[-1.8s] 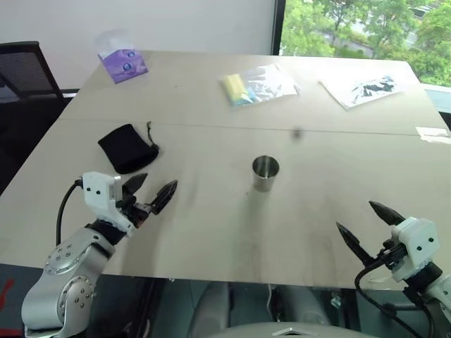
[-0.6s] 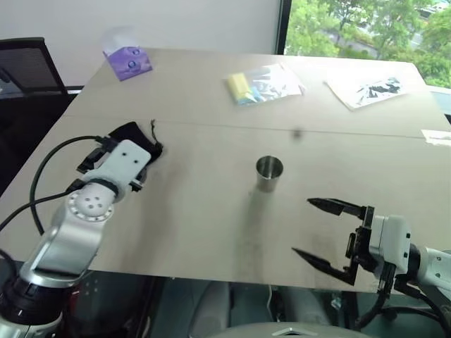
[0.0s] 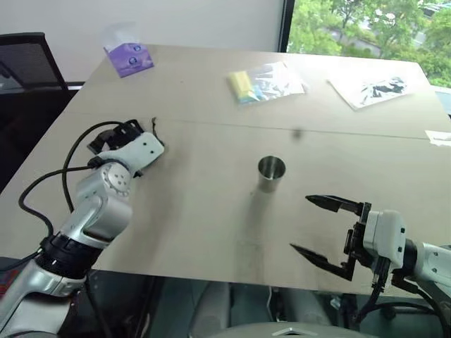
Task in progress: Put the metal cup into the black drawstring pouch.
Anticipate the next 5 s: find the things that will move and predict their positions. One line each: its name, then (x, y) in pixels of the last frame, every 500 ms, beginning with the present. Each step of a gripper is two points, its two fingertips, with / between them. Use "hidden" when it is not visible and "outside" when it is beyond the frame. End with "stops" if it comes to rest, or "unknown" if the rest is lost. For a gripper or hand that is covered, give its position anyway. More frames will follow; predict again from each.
metal cup: (266, 173) (270, 172) (274, 172) (283, 168) (295, 169) (304, 169) (285, 163) (271, 165) hidden hidden hidden
black drawstring pouch: (133, 145) (135, 144) (138, 143) (140, 142) (197, 147) (245, 149) (247, 152) (247, 152) (249, 149) (237, 145) (234, 144)
left gripper: (133, 138)/(152, 151) (137, 138)/(152, 147) (142, 137)/(151, 143) (147, 136)/(152, 139) (202, 143)/(205, 146) (252, 146)/(252, 150) (254, 148)/(253, 152) (254, 149)/(253, 153) (268, 150)/(268, 154) (264, 131)/(264, 135) (264, 124)/(264, 128)
right gripper: (290, 244)/(305, 197) (285, 221)/(296, 185) (281, 198)/(287, 173) (280, 177)/(283, 161) (288, 179)/(295, 166) (294, 178)/(306, 170) (277, 169)/(288, 164) (264, 170)/(273, 166) (245, 163)/(253, 156) (234, 150)/(241, 144) (230, 146)/(237, 140)

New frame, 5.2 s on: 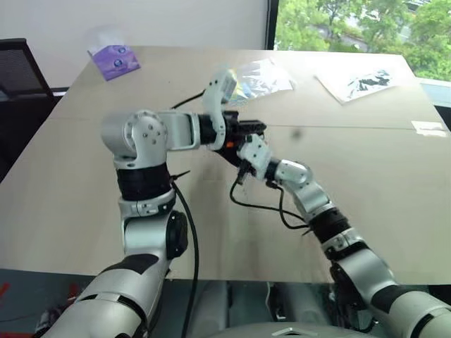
black drawstring pouch: (235, 144) (233, 158) (226, 151) (216, 146) (211, 143) (212, 146) (210, 147) (209, 147) (207, 149) (242, 158) (261, 155)
left gripper: (265, 125)/(265, 128) (242, 139)/(242, 144) (229, 132)/(229, 137) (211, 125)/(212, 130) (203, 121)/(204, 126) (204, 123)/(205, 128) (201, 125)/(202, 130) (202, 125)/(202, 129) (199, 127)/(201, 132) (232, 132)/(239, 140) (294, 113)/(308, 125)
right gripper: (230, 147)/(238, 141) (233, 177)/(246, 143) (232, 169)/(249, 138) (234, 163)/(253, 137) (231, 154)/(249, 135) (234, 152)/(243, 142) (238, 166)/(251, 153) (215, 165)/(227, 151) (222, 158)/(225, 153) (292, 130)/(295, 126) (298, 92)/(301, 86)

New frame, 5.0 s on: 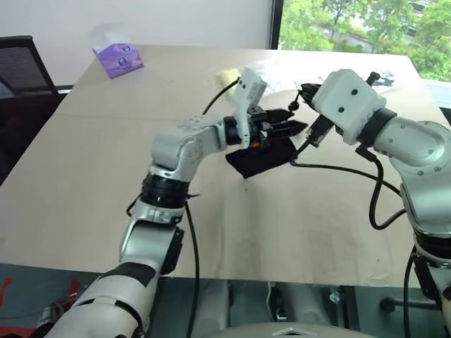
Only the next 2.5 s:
black drawstring pouch: (261, 155) (270, 156) (267, 155) (259, 157) (247, 151) (268, 147)
left gripper: (294, 113)/(308, 125) (305, 106)/(312, 115) (302, 117)/(307, 122) (276, 143)/(283, 150) (226, 135)/(246, 151) (186, 146)/(210, 157)
right gripper: (298, 92)/(301, 86) (300, 99)/(303, 92) (316, 104)/(319, 98) (351, 143)/(360, 137) (340, 184)/(370, 166) (333, 181)/(365, 162)

